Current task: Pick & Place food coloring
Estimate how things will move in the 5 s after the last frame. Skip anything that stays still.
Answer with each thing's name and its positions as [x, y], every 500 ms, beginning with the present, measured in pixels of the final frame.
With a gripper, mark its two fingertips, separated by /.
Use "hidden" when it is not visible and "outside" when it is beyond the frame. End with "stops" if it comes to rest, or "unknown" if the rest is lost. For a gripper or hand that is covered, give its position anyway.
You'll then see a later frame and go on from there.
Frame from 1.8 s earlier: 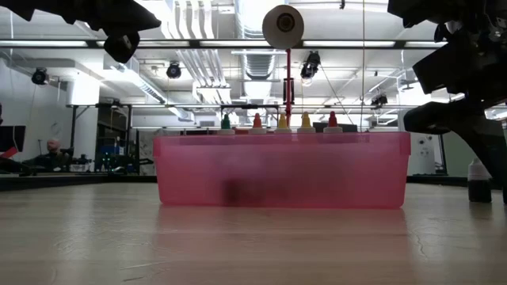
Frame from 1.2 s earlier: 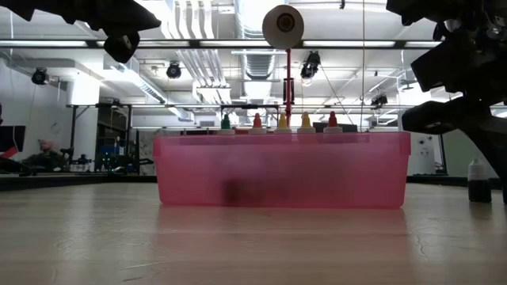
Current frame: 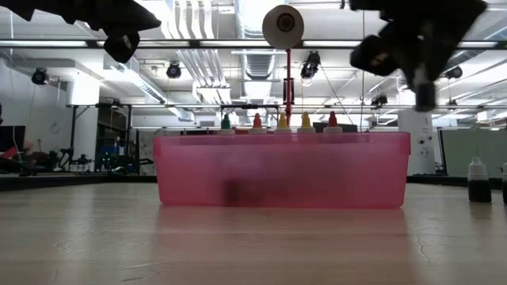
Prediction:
dark food coloring bottle with white cap: [424, 88] [360, 88] [322, 113] [290, 135] [285, 147] [280, 159] [277, 173] [279, 181] stops
robot's right gripper: [430, 83]/[420, 89] [365, 82]/[358, 87] [319, 104]/[312, 108] [290, 129]/[284, 131] [290, 142]/[282, 144] [291, 148]/[283, 150] [282, 152]/[273, 153] [286, 170]/[277, 170] [287, 169]/[274, 170] stops

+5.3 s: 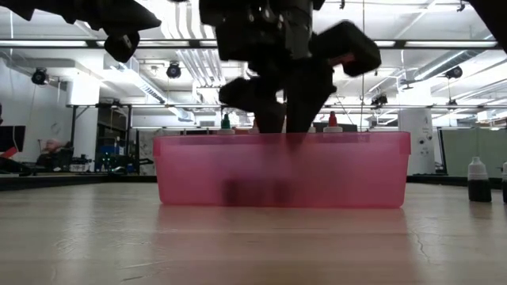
robot's right gripper: [291, 152]/[272, 155] [320, 118]/[308, 124] [364, 92]/[351, 102] [400, 65]/[388, 75] [462, 87]/[452, 94] [478, 110]/[470, 118] [493, 142]/[483, 149] [476, 149]/[463, 155] [476, 154]/[455, 157] [483, 169]/[461, 171] [495, 175]/[473, 177]

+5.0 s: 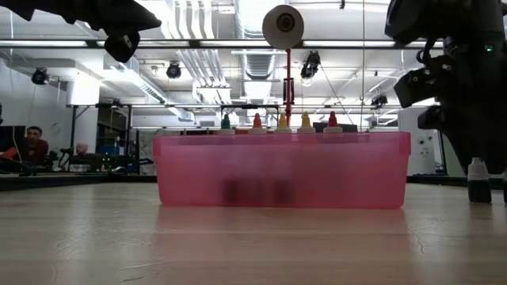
dark food coloring bottle with white cap: [478, 181] [478, 181] [478, 181] [481, 182] [456, 152] [432, 122] [398, 94] [354, 105] [336, 117] [321, 113] [308, 114]
robot's right gripper: [495, 175]/[473, 177] [494, 176]/[480, 178] [490, 174]/[470, 177] [487, 175]/[473, 177] [486, 178]/[479, 179] [484, 143]/[477, 145] [401, 88]/[397, 93] [361, 99]/[353, 102] [337, 113]/[330, 113] [329, 107]/[321, 107] [309, 109]/[302, 109]

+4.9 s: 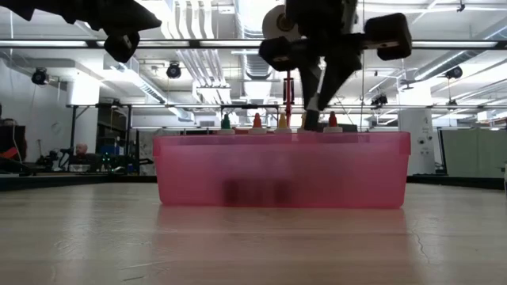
dark food coloring bottle with white cap: [312, 113] [291, 118] [275, 130] [267, 146] [265, 157] [265, 169] [265, 177] [265, 182] stops
robot's right gripper: [318, 110]/[311, 110] [296, 121]/[288, 121] [276, 117]/[269, 116] [272, 143]/[264, 142] [270, 152]/[262, 151] [268, 154]/[260, 153] [269, 163]/[262, 163] [269, 163]/[262, 163] [270, 163]/[262, 162] [270, 163]/[259, 162] [269, 162]/[258, 161]

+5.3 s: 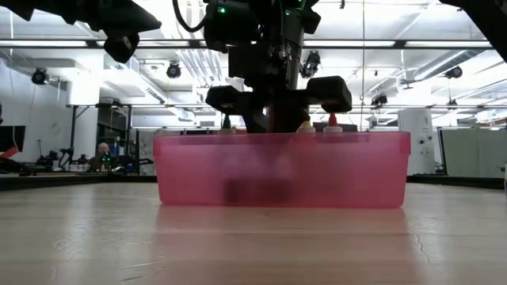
robot's right gripper: [270, 163]/[258, 162] [273, 163]/[257, 162] [272, 145]/[257, 144] [290, 96]/[277, 100] [354, 69]/[341, 79] [411, 53]/[395, 64] [475, 30]/[459, 41] outside/[505, 91] outside outside/[489, 146] outside/[486, 150]

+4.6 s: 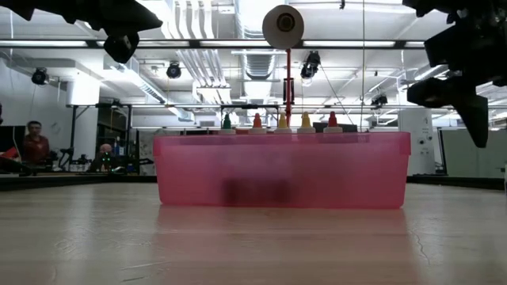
robot's right gripper: outside/[486, 147] outside/[486, 150] outside/[485, 151] outside/[489, 151] outside/[493, 154] outside/[499, 163] outside/[501, 163] outside outside/[505, 179] outside outside

